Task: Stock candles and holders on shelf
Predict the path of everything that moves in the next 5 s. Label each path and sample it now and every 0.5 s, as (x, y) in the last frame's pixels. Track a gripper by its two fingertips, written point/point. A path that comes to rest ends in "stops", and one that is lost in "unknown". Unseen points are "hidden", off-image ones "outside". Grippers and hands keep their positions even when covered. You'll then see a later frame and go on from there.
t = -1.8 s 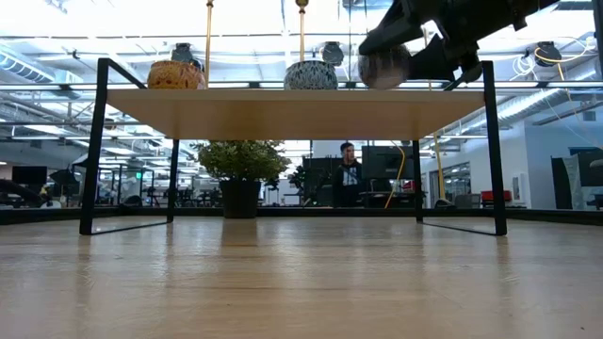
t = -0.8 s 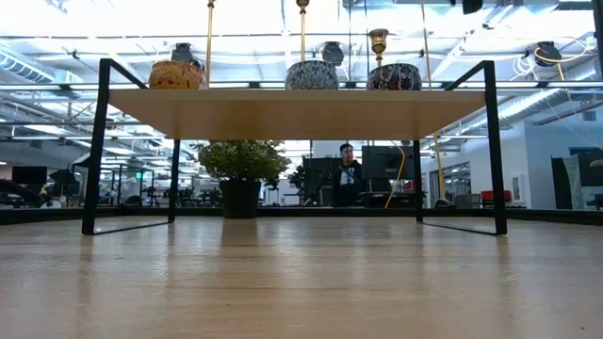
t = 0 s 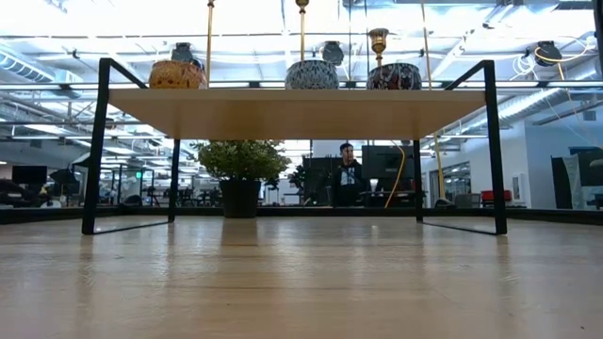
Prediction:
dark speckled candle holder: (394, 81) (394, 81) (394, 81) (394, 81) (394, 81) (394, 81) (394, 81) (394, 81) (394, 81) (394, 81) (407, 81)
robot's right gripper: outside outside outside outside (351, 14)/(351, 14) (358, 47)/(358, 47) (364, 66)/(364, 66) (365, 64)/(365, 64) (360, 63)/(360, 63) (367, 67)/(367, 67) (369, 82)/(369, 82)

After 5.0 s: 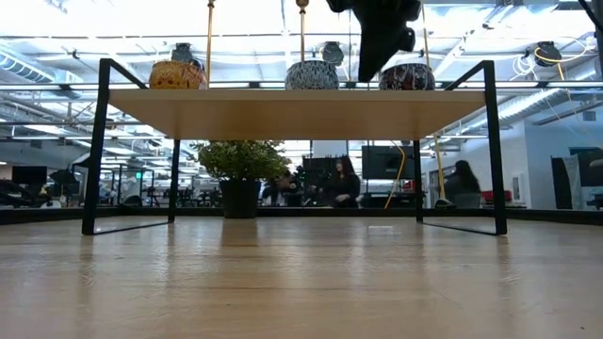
robot's right gripper: (369, 82)/(369, 82) (368, 72)/(368, 72) (380, 76)/(380, 76) (378, 75)/(378, 75) (371, 72)/(371, 72) (388, 86)/(388, 86) (397, 87)/(397, 87) (401, 86)/(401, 86) (395, 83)/(395, 83) (368, 29)/(368, 29) outside

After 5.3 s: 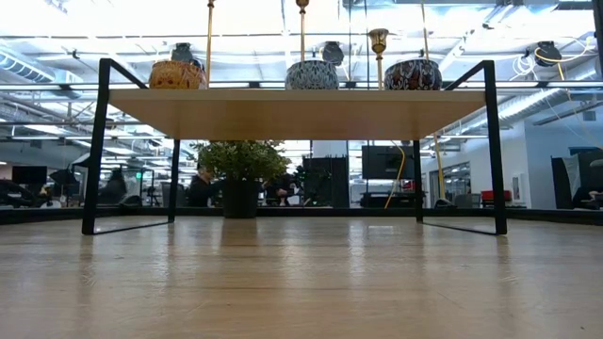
robot's right gripper: outside (367, 24)/(367, 24) (379, 53)/(379, 53) (386, 60)/(386, 60) (379, 59)/(379, 59) (382, 67)/(382, 67) (390, 71)/(390, 71) (354, 44)/(354, 44) outside outside outside

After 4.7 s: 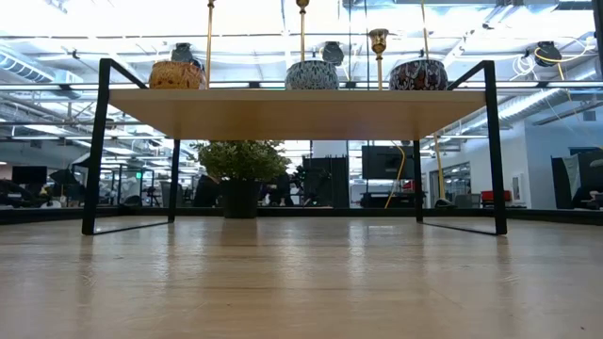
robot's right gripper: outside outside outside outside outside outside (585, 22)/(585, 22) (570, 42)/(570, 42) (571, 47)/(571, 47) stops

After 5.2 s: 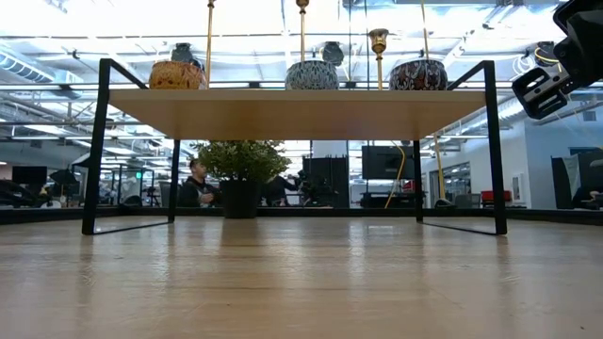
robot's right gripper: (572, 47)/(570, 49) (571, 47)/(570, 49) (571, 47)/(570, 49) (571, 47)/(569, 49) (570, 48)/(568, 49) (537, 62)/(536, 64) stops

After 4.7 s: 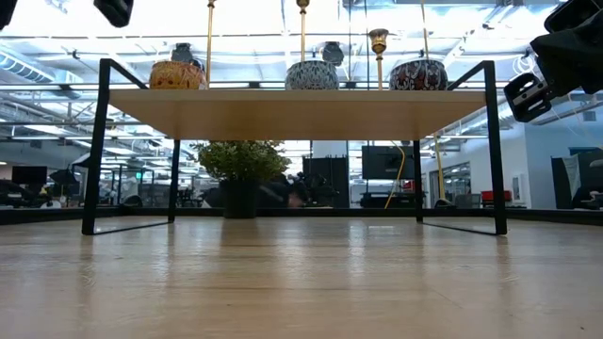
robot's left gripper: outside outside (142, 2)/(142, 2) (138, 4)/(138, 4) (144, 32)/(144, 32) (154, 75)/(154, 75) (157, 79)/(157, 78) stops

